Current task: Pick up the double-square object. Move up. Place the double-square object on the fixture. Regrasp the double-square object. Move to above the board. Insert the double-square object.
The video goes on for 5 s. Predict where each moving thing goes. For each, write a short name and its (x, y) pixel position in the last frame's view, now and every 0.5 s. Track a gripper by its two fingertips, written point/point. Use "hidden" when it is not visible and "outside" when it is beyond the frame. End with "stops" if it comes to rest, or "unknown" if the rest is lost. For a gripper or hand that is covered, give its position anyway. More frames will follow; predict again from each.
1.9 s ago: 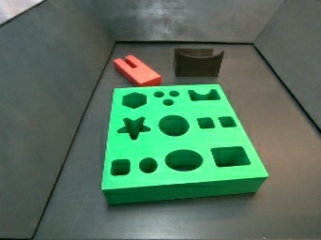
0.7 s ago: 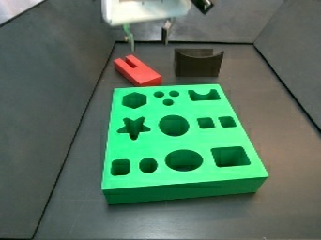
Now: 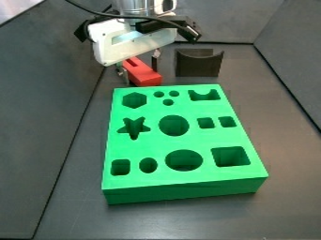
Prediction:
red double-square object: (138, 72) (139, 72) (141, 71) (140, 71) (140, 72) (140, 62) (140, 47) (146, 28) (153, 8) (165, 0) (181, 0)
gripper: (155, 72)/(130, 83) (162, 75)/(138, 87) (164, 80)/(151, 87) (161, 82)/(150, 87) (161, 83)/(151, 88) (162, 72)/(151, 77) (163, 54)/(151, 60) (164, 31)/(151, 35) (170, 8)/(155, 13) outside/(171, 2) outside

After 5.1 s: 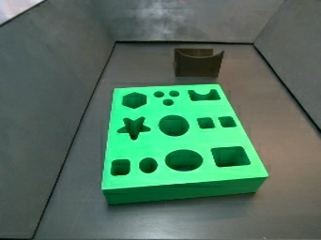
red double-square object: (184, 0) (199, 2) (199, 8) (199, 15) (199, 20) (198, 37) (198, 48) (198, 52) stops
gripper: outside (215, 7)/(198, 10) (215, 10)/(198, 12) (215, 10)/(198, 11) (215, 10)/(198, 9) (212, 25)/(196, 25) (211, 45)/(196, 45) (211, 45)/(196, 45) (224, 37)/(189, 36) (231, 7)/(192, 7) outside

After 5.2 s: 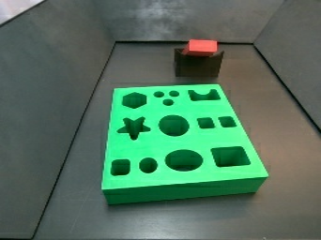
red double-square object: (199, 53) (199, 53) (199, 53) (199, 53) (199, 53) (199, 53) (199, 53) (199, 53) (200, 45) (202, 32) (204, 16)
gripper: outside outside outside outside outside outside outside (223, 23)/(189, 23) (219, 47)/(187, 48) (213, 34)/(199, 33) (218, 3)/(203, 1)

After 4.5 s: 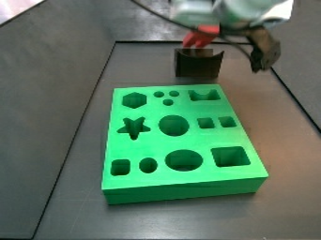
red double-square object: (202, 32) (204, 16) (206, 0) (200, 0) (187, 0) (169, 0) (174, 0) (192, 0) (215, 26) (233, 55) (236, 74)
gripper: (213, 34)/(199, 33) (218, 3)/(203, 1) outside outside outside outside outside outside outside (249, 41)/(222, 44) (253, 57)/(228, 60)

